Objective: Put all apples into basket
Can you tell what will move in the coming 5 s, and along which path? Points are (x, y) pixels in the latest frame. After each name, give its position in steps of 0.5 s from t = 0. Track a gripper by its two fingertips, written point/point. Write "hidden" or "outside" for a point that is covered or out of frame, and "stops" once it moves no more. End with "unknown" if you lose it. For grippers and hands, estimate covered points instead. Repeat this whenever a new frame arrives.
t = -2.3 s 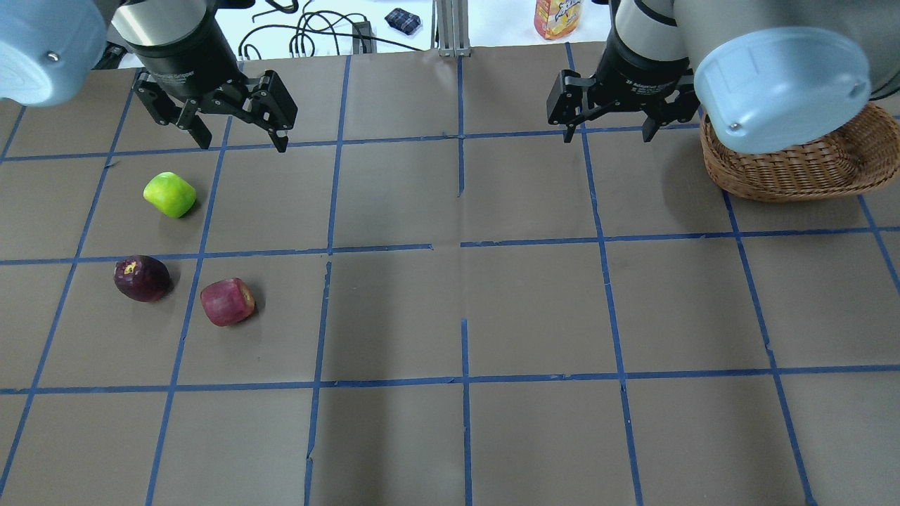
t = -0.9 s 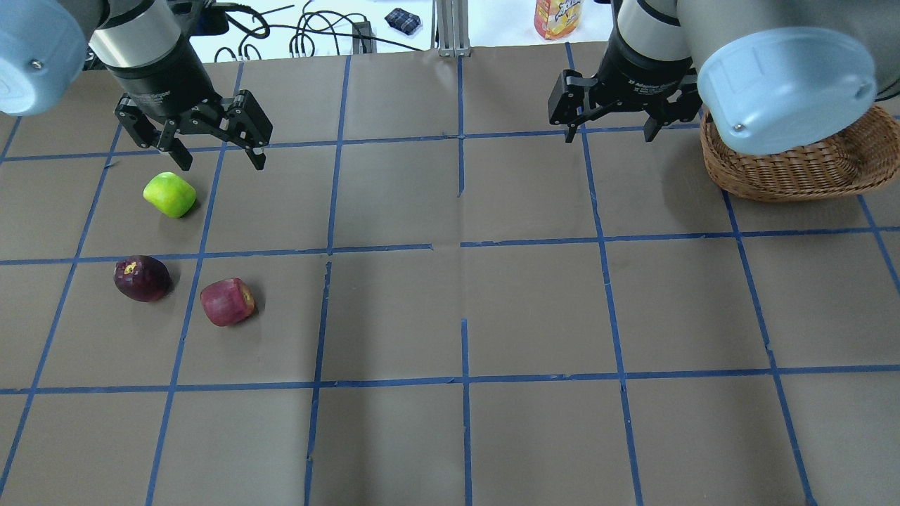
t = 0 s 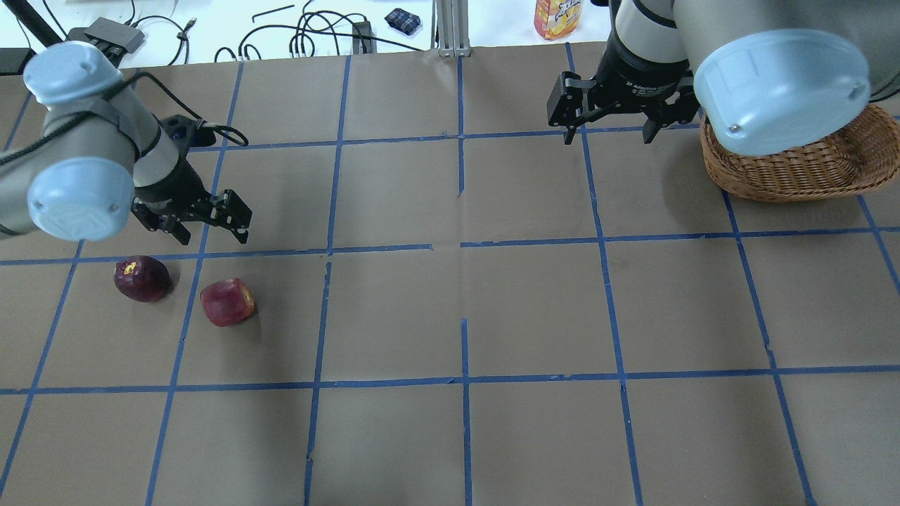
red apple: (228, 302) (228, 302) (229, 300) (293, 271) (387, 249) (466, 240) stops
robot's left gripper: (190, 237)/(243, 236) (202, 279)/(252, 276) (212, 292)/(248, 288) (260, 255)/(296, 251) (396, 222)/(433, 222) (448, 226)/(485, 224) (406, 212)/(454, 210) (275, 192)/(322, 194) (134, 202)/(178, 215) (114, 252)/(155, 261) (114, 273)/(156, 282)
robot's right gripper: (569, 138)/(642, 138) (570, 141)/(642, 140) (572, 146)/(644, 144) (573, 133)/(645, 131) (558, 142)/(625, 141) (546, 188)/(604, 187) (536, 218)/(589, 217) (487, 219)/(538, 225) (426, 222)/(476, 226) (429, 232)/(477, 222) (436, 230)/(483, 220)

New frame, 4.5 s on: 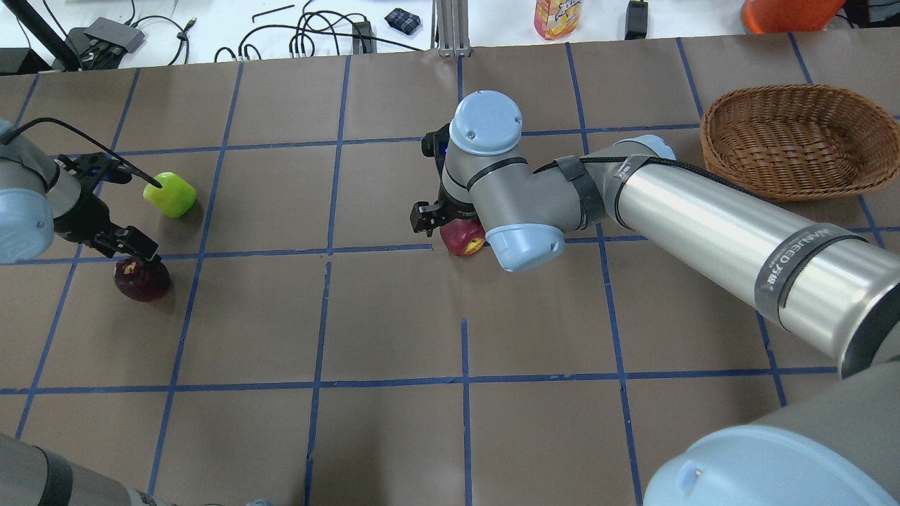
red apple: (461, 235) (463, 235) (466, 230) (532, 190) (674, 134) (790, 126) (841, 133) (848, 136) (855, 130) stops
dark purple-red apple: (142, 278) (134, 274) (132, 261) (185, 234) (304, 218) (421, 228) (467, 242) stops
robot's left gripper: (115, 254)/(156, 263) (113, 274)/(155, 283) (107, 258)/(142, 265) (158, 227)/(194, 230) (278, 215)/(316, 213) (421, 226)/(461, 217) (448, 239)/(498, 229) (397, 196)/(447, 185) (247, 172)/(298, 174) (163, 169)/(208, 177) (146, 180)/(184, 193)
robot's right gripper: (429, 232)/(477, 221) (437, 231)/(484, 220) (442, 237)/(483, 225) (485, 188)/(527, 182) (654, 128)/(698, 125) (788, 124)/(832, 114) (823, 130)/(870, 118) (801, 124)/(850, 111) (660, 123)/(710, 117) (509, 155)/(564, 158) (453, 199)/(505, 205)

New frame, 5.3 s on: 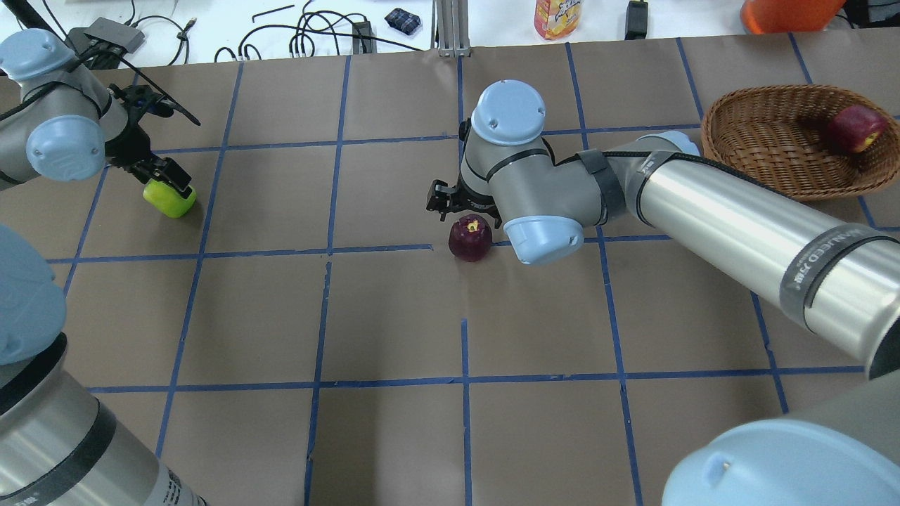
dark purple-red apple: (471, 238) (469, 239) (533, 199) (607, 154) (677, 135) (745, 136) (784, 137) (775, 139) hidden hidden (741, 138)
green apple: (170, 194) (168, 194) (236, 198) (316, 202) (381, 209) (436, 217) (474, 223) stops
robot's left gripper: (148, 181)/(186, 194) (153, 181)/(189, 195) (165, 184)/(197, 194) (269, 189)/(308, 190) (404, 206)/(447, 202) (458, 226)/(498, 222) (423, 193)/(473, 185) (345, 170)/(399, 163) (240, 168)/(302, 165) (206, 176)/(274, 174) (207, 178)/(275, 176)
robot's right gripper: (445, 216)/(495, 224) (443, 239)/(491, 242) (454, 219)/(494, 218) (543, 153)/(586, 151) (690, 133)/(731, 128) (767, 134)/(805, 124) (770, 136)/(815, 125) (695, 130)/(741, 120) (572, 139)/(622, 136) (481, 175)/(532, 175) (457, 206)/(506, 202)

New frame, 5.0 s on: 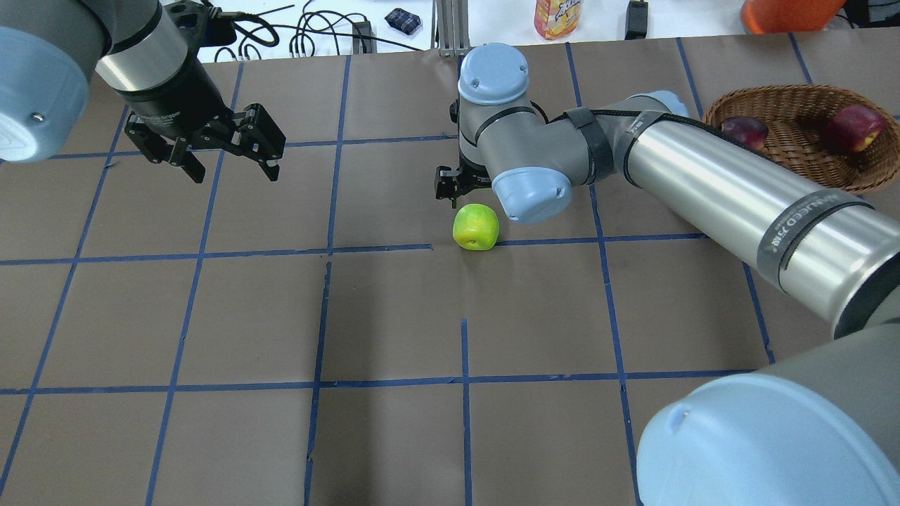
green apple: (475, 226) (475, 228) (474, 231) (476, 230) (483, 221) (518, 199) (635, 145) (790, 115) (824, 130) (814, 141) (814, 141)
robot's right gripper: (456, 204)/(506, 200) (452, 226)/(500, 222) (446, 233)/(494, 231) (448, 238)/(495, 236) (455, 224)/(500, 222) (483, 199)/(527, 200) (616, 141)/(661, 140) (777, 115)/(822, 106) (808, 128)/(855, 116) (806, 98)/(853, 87) (721, 78)/(784, 70)

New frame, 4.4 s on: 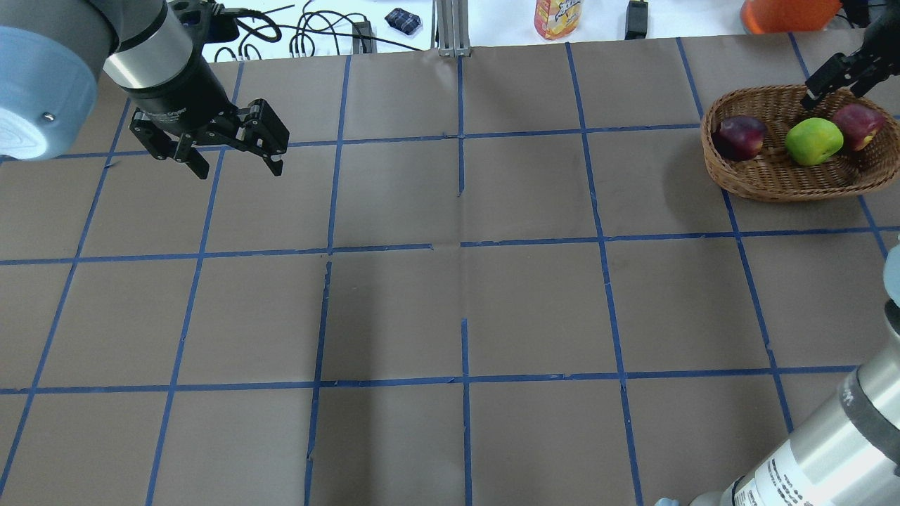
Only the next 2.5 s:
robot's left gripper: (210, 173)/(278, 170) (210, 169)/(278, 165) (203, 161)/(272, 158) stops
robot's right gripper: (806, 107)/(852, 95) (747, 78)/(806, 69) (598, 95)/(671, 96) (553, 123)/(629, 125) (591, 131)/(667, 124) (594, 128)/(670, 121)

